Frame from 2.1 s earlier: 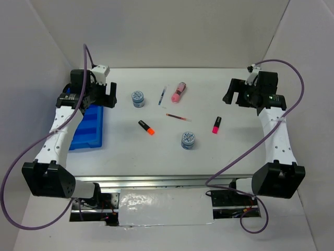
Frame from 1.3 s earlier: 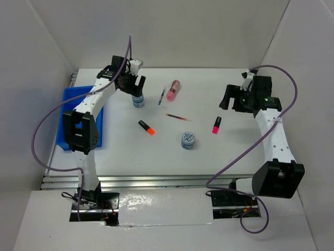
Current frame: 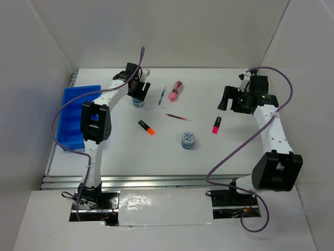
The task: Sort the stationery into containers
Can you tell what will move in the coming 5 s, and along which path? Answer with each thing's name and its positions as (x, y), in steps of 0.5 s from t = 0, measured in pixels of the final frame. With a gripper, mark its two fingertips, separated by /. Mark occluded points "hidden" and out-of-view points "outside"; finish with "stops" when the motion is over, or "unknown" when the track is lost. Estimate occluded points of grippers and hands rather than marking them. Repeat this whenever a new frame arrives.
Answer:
blue jar with patterned lid: (138, 99) (136, 99) (96, 80) (73, 91) (74, 93) (73, 94) stops
robot's left gripper: (133, 95)/(144, 100) (130, 94)/(140, 98) (71, 72)/(85, 71) (63, 89)/(77, 88) (66, 92)/(79, 91) (65, 93)/(78, 92) (65, 91)/(78, 91) (66, 93)/(79, 93) (68, 94)/(82, 94) (91, 63)/(105, 66) (170, 118)/(176, 131)
robot's right gripper: (219, 107)/(235, 110) (219, 107)/(235, 110) (214, 109)/(229, 111) (212, 110)/(228, 112) (212, 111)/(227, 112) (212, 111)/(227, 112) (212, 111)/(227, 113) (212, 111)/(227, 113) (212, 112)/(227, 113) (212, 111)/(228, 112) (226, 107)/(241, 112)

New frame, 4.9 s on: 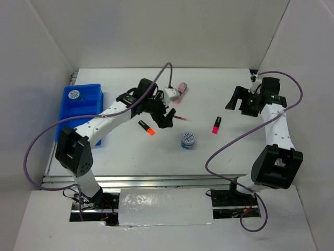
blue jar with patterned lid: (188, 140) (188, 140) (188, 140) (188, 141) (184, 138) (171, 129) (103, 83) (86, 87) (88, 88) (89, 91) (91, 94)
robot's left gripper: (166, 113)/(172, 125) (178, 126)/(182, 140) (184, 135)/(188, 149) (186, 134)/(190, 148) (190, 133)/(193, 144) (171, 120)/(177, 129) (87, 76)/(100, 77) (75, 85)/(87, 84) (80, 84)/(92, 84) (83, 88)/(95, 88) (82, 88)/(97, 88)

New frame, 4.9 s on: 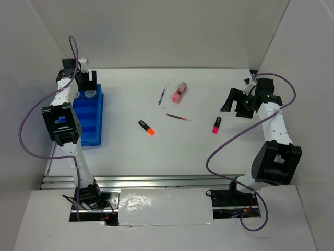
clear tube with pink cap: (180, 93) (178, 92) (177, 92) (179, 92) (179, 93) (180, 93) (182, 98) (186, 99) (191, 103) (196, 108) (195, 108)
robot's left gripper: (82, 89)/(97, 88) (96, 71)/(110, 73) (160, 82)/(173, 87) (169, 92)/(181, 97) (171, 93)/(182, 98) (174, 97)/(181, 100) (173, 104)/(179, 107) (180, 98)/(186, 97) (187, 107)/(192, 107) (190, 112)/(195, 112) (185, 116)/(195, 117)
robot's right gripper: (221, 110)/(236, 115) (221, 110)/(235, 114) (222, 110)/(236, 114) (222, 110)/(236, 115) (222, 110)/(237, 115) (222, 110)/(237, 115) (218, 109)/(231, 114) (206, 109)/(213, 118) (196, 102)/(201, 114) (193, 101)/(197, 109) (192, 100)/(195, 107)

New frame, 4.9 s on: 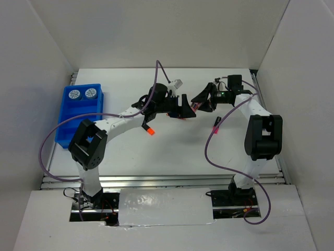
clear tube with pink cap: (196, 107) (191, 111) (171, 134) (166, 142) (163, 147) (164, 150) (163, 150) (163, 150) (163, 151) hidden hidden
robot's left gripper: (186, 115)/(195, 116) (150, 99)/(160, 111) (159, 133)/(153, 145) (165, 142)/(157, 148) (168, 151)/(157, 156) (170, 153)/(159, 157) (170, 152)/(160, 154) (169, 152)/(160, 154) (168, 153)/(161, 157) (160, 133)/(155, 142) (127, 90)/(129, 100)
robot's right gripper: (192, 101)/(195, 108) (187, 105)/(191, 110) (164, 130)/(169, 132) (160, 139)/(164, 141) (158, 145)/(163, 145) (156, 149)/(161, 148) (156, 150)/(161, 149) (156, 150)/(161, 149) (164, 133)/(173, 133) (180, 119)/(189, 121) (180, 121)/(189, 122)

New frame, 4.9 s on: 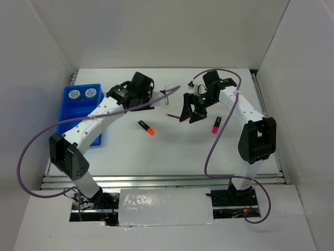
orange and black highlighter: (146, 128) (146, 128) (146, 128) (146, 128) (146, 128) (146, 128) (146, 128) (145, 128) (144, 129) (142, 128) (131, 114)
robot's left gripper: (136, 95)/(137, 105) (96, 97)/(97, 106) (78, 95)/(80, 103) (84, 98)/(85, 107) (82, 101)/(83, 109) (79, 91)/(82, 105) (121, 87)/(121, 100) (149, 119)/(144, 127) (150, 130)/(145, 136) (147, 129)/(144, 133) (141, 122)/(140, 127)
robot's right gripper: (180, 121)/(189, 122) (180, 122)/(189, 124) (180, 124)/(189, 125) (180, 124)/(189, 125) (180, 124)/(189, 125) (178, 125)/(187, 126) (180, 125)/(189, 126) (190, 121)/(200, 123) stops

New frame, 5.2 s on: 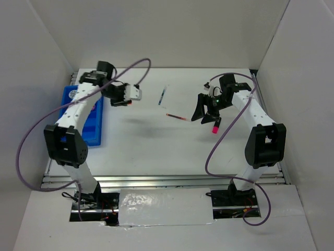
orange and black highlighter: (122, 101) (87, 111) (80, 118) (81, 124) (81, 124) (81, 124) (81, 124) (81, 124) (81, 124) hidden (81, 124)
pink and black highlighter: (217, 125) (217, 125) (217, 125) (217, 125) (217, 125) (217, 125) (216, 124) (216, 124) (208, 124) (181, 126) (170, 129)
robot's left gripper: (128, 100)/(128, 106) (87, 107)/(87, 112) (84, 116)/(84, 121) (85, 109)/(86, 122) (81, 77)/(92, 93) (88, 76)/(100, 91) (91, 77)/(102, 92) (93, 77)/(105, 92) (97, 77)/(107, 93) (132, 108)/(133, 124) (156, 128)/(152, 141)
robot's right gripper: (192, 120)/(201, 123) (190, 121)/(199, 123) (190, 122)/(199, 124) (198, 121)/(210, 123) (212, 120)/(224, 123) (211, 127)/(219, 129) (211, 124)/(219, 127) (212, 126)/(218, 128) (211, 126)/(215, 127) (180, 128)/(184, 129) (166, 138)/(168, 138)

